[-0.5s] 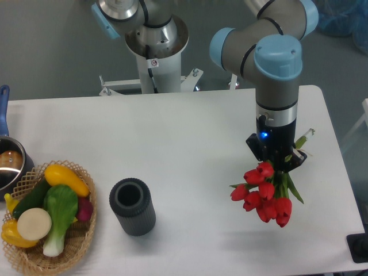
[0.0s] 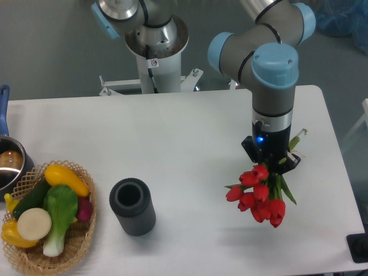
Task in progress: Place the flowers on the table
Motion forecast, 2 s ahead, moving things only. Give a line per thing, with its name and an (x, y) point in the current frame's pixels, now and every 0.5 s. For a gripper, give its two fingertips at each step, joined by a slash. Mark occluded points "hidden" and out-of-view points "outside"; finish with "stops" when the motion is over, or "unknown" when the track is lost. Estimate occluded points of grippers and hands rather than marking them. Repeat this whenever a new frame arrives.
red tulip bouquet: (266, 188) (255, 199) (243, 215) (241, 220) (241, 220)
gripper: (273, 177)/(269, 175) (260, 189)/(255, 187) (262, 193)/(246, 184) (272, 194)/(239, 180) (289, 190)/(255, 178)

